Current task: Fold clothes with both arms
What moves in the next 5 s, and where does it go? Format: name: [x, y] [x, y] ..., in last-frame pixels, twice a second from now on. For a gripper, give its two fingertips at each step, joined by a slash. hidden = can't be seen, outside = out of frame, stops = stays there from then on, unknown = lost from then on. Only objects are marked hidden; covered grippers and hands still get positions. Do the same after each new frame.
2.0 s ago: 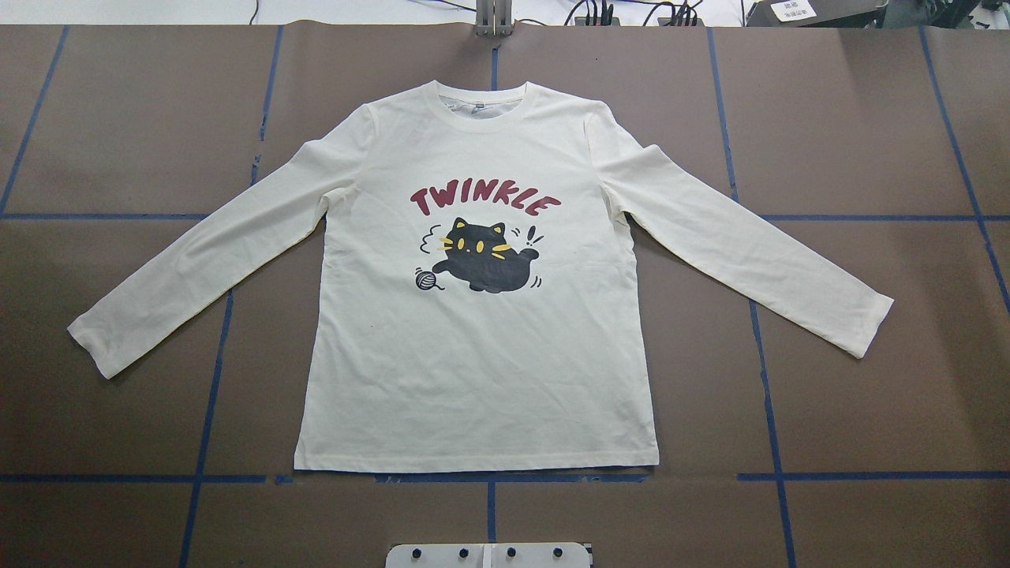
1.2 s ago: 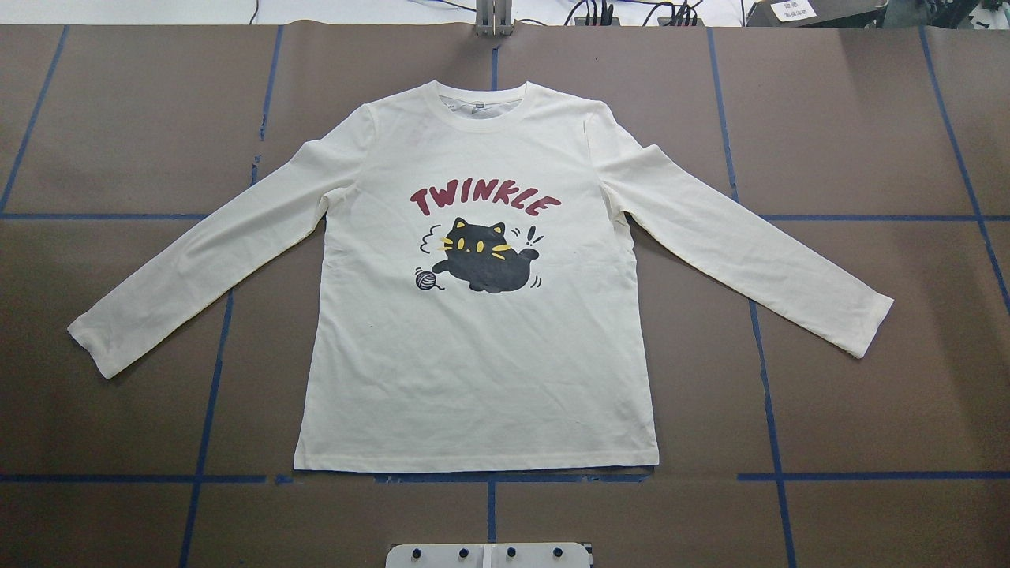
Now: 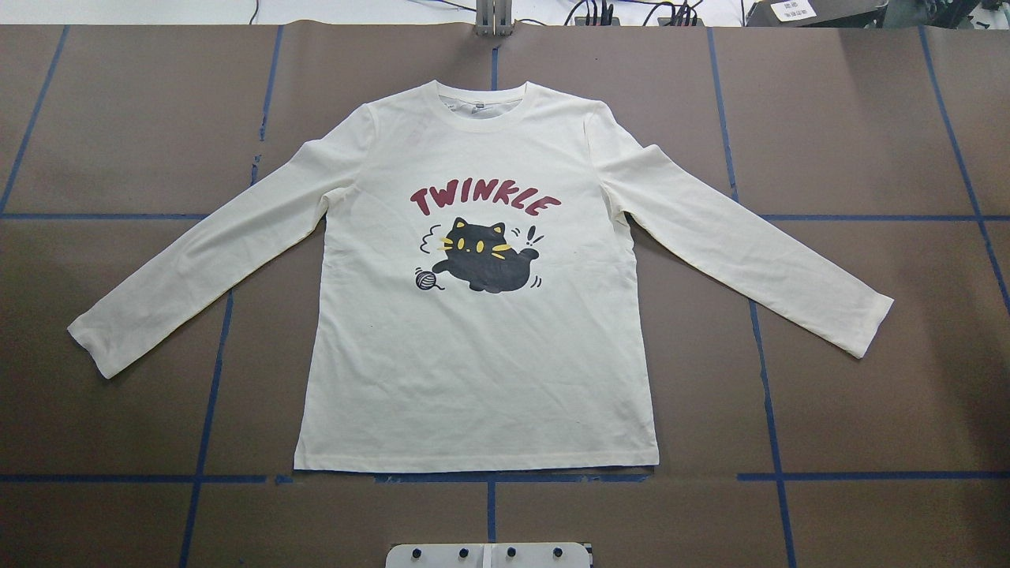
white long-sleeve cat shirt: [480, 276] [480, 276] [480, 276] [480, 276] [480, 276] [480, 276] [477, 276] [469, 276] [457, 277] [449, 279] [446, 281]
robot's right gripper: [981, 211]/outside [897, 271]/[936, 268] [877, 302]/[911, 297] [874, 305]/[898, 302] [877, 305]/[889, 303] [880, 297]/[881, 297] [850, 253]/[850, 253] [726, 161]/[726, 161] [564, 98]/[565, 98] [425, 124]/[425, 124] [351, 147]/[351, 147]

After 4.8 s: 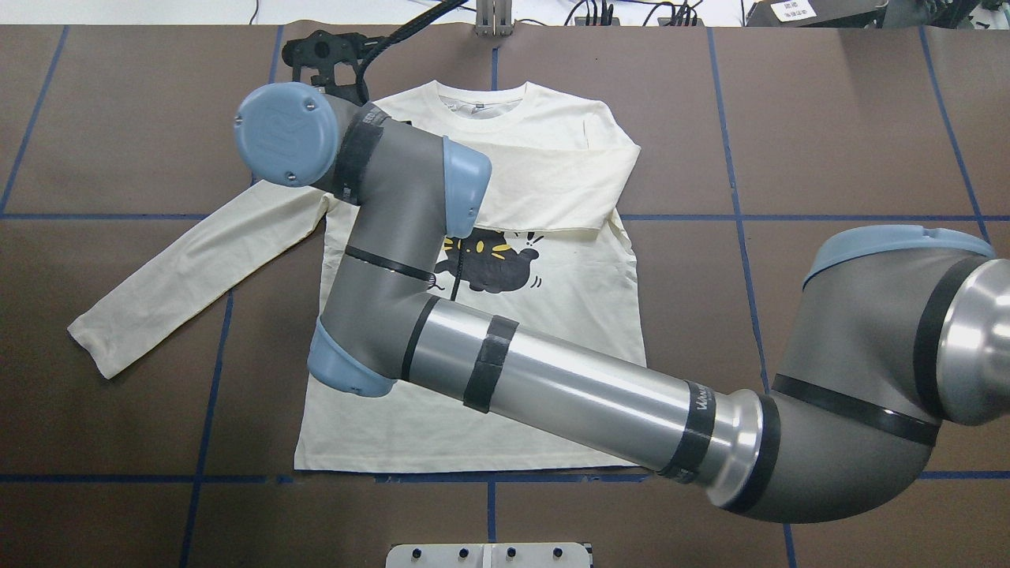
robot's left gripper: outside outside outside outside outside/[40, 214] [38, 273]/[82, 306] [84, 333]/[125, 363] [97, 350]/[132, 375] [101, 355]/[127, 373] [111, 366]/[112, 366] [109, 341]/[110, 341]
robot's right gripper: [377, 140]/[378, 140] [335, 147]/[338, 147] [301, 130]/[352, 135] [365, 99]/[431, 105] [521, 93]/[586, 89] [683, 139]/[744, 125] [790, 194]/[850, 173] [802, 199]/[862, 178] stops

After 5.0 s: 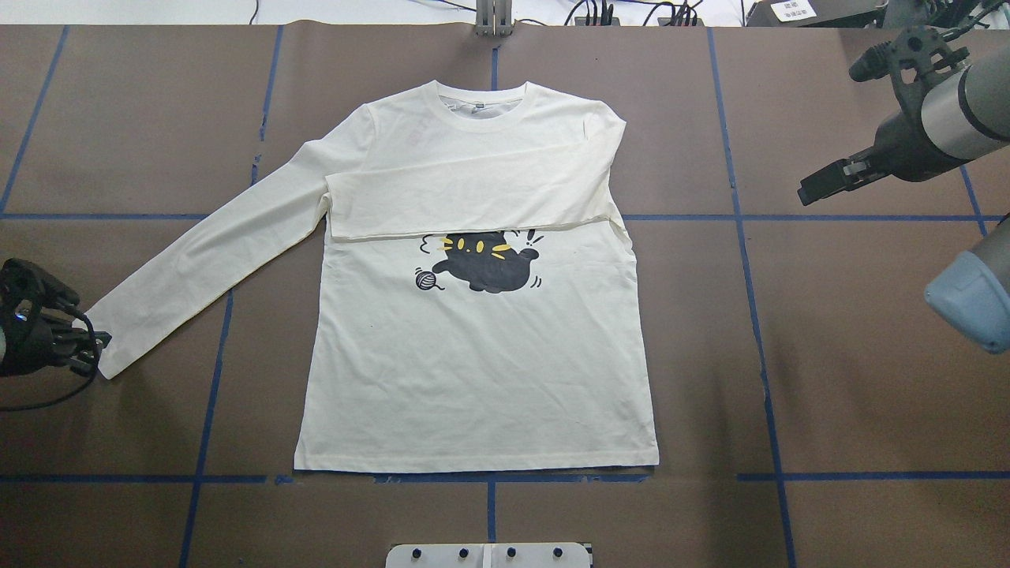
white long-sleeve cat shirt: [443, 281] [443, 281] [443, 281] [443, 281] [443, 281] [443, 281] [443, 281] [443, 281] [449, 280] [456, 279] [472, 280]
robot's left gripper: [109, 340]/[110, 340] [101, 335]/[114, 345] [82, 328]/[120, 358] [83, 332]/[120, 361] [85, 335]/[121, 364] [88, 339]/[124, 369] [96, 346]/[124, 369] [113, 355]/[113, 356] [114, 312]/[114, 312] [203, 220]/[204, 221] [339, 125]/[340, 126]
robot's right gripper: [802, 198]/[862, 177] [803, 198]/[862, 177] [804, 197]/[863, 176] [805, 198]/[864, 177] [805, 198]/[865, 177] [805, 198]/[865, 178] [805, 197]/[865, 177] [805, 197]/[865, 177] [843, 190]/[903, 169] [954, 199]/outside outside

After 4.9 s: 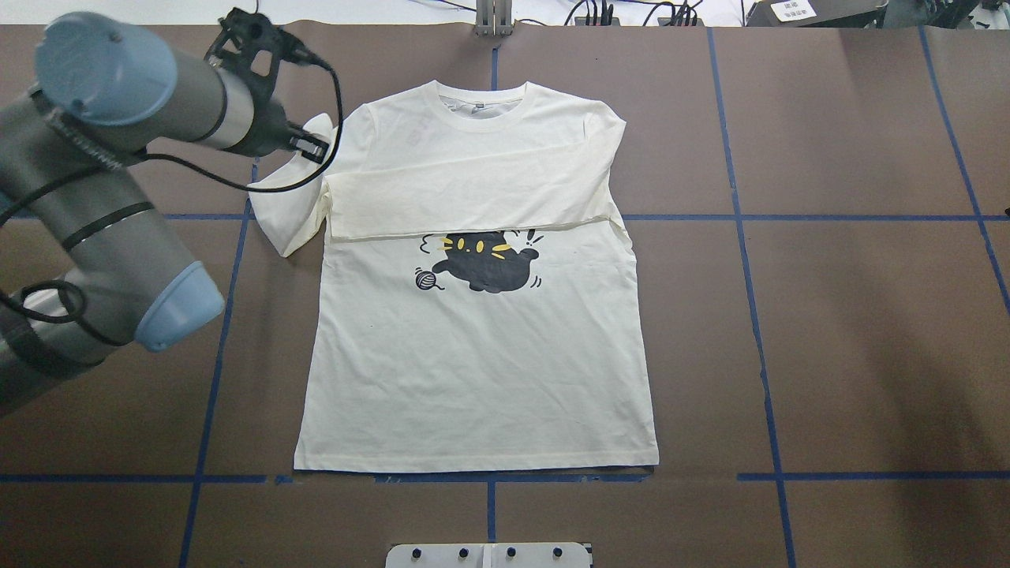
robot's left gripper: [314, 143]/[315, 144] [461, 93]/[462, 94] [535, 168]/[538, 169] [565, 186]/[593, 192] [510, 167]/[570, 181] [353, 131]/[410, 155] [239, 109]/[291, 142] [176, 101]/[227, 136] stops
robot's right gripper: outside outside outside outside [982, 192]/outside [811, 159]/[869, 135] [653, 189]/[714, 167] [551, 203]/[604, 182] [512, 199]/[557, 182] [513, 211]/[543, 199] [520, 219]/[546, 207]

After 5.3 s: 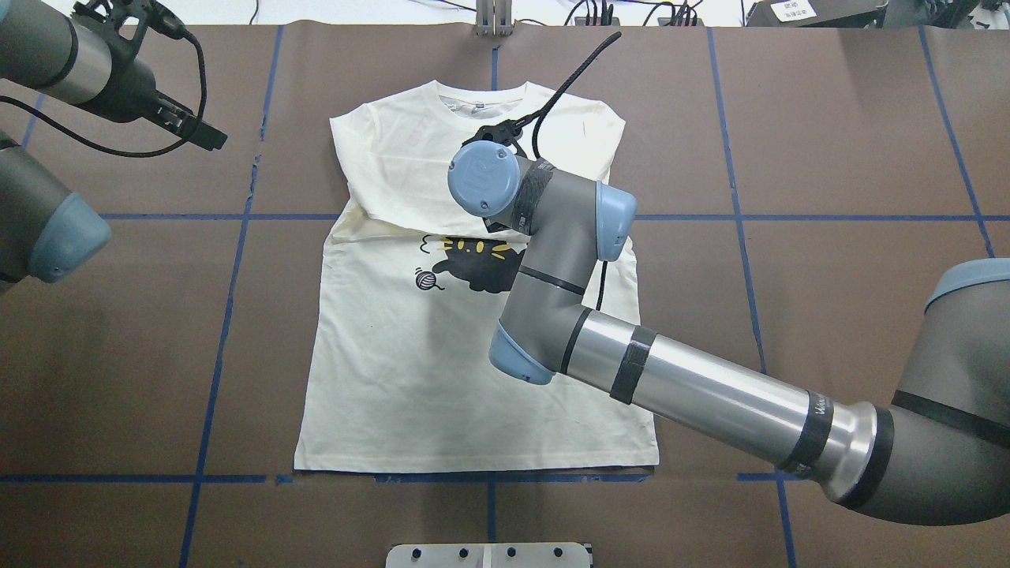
robot's left gripper: [173, 109]/[223, 142] [173, 109]/[223, 142] [175, 110]/[225, 142] [176, 110]/[227, 142] [182, 115]/[236, 142] [198, 180]/[254, 196] [250, 300]/[308, 299] [297, 405]/[333, 395] [290, 445]/[323, 436] [286, 452]/[318, 444] [292, 457]/[315, 452]
robot's right gripper: [527, 219]/[547, 209] [542, 209]/[543, 208] [581, 189]/[581, 188] [584, 188]/[613, 171] [567, 188]/[622, 167] [586, 266]/[643, 263] [623, 360]/[681, 368] [636, 388]/[695, 402] stops

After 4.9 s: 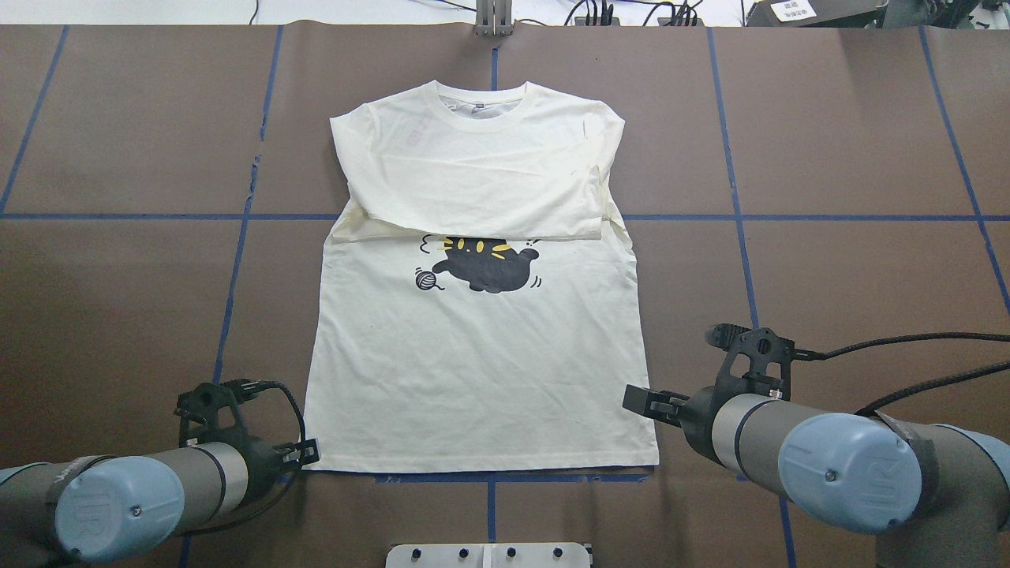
white long-sleeve cat shirt: [478, 281] [478, 281] [478, 281] [478, 281] [478, 281] [478, 281] [479, 283] [481, 289] [480, 317] [472, 377] [470, 306]
robot's left gripper: [291, 456]/[316, 450] [294, 460]/[317, 455] [307, 457]/[307, 457] [310, 457]/[311, 457] [313, 458]/[313, 458] [313, 458]/[313, 458] [313, 458]/[313, 458] [315, 457]/[315, 457] [280, 501]/[281, 501] [238, 485]/[238, 485] [267, 305]/[268, 305]
robot's right gripper: [634, 395]/[696, 410] [635, 395]/[696, 410] [635, 395]/[696, 410] [631, 418]/[688, 434] [636, 445]/[678, 459] [632, 452]/[668, 463] [639, 450]/[661, 458] [650, 442]/[652, 443] [703, 454]/[705, 455] [714, 437]/[716, 437] [666, 289]/[668, 290]

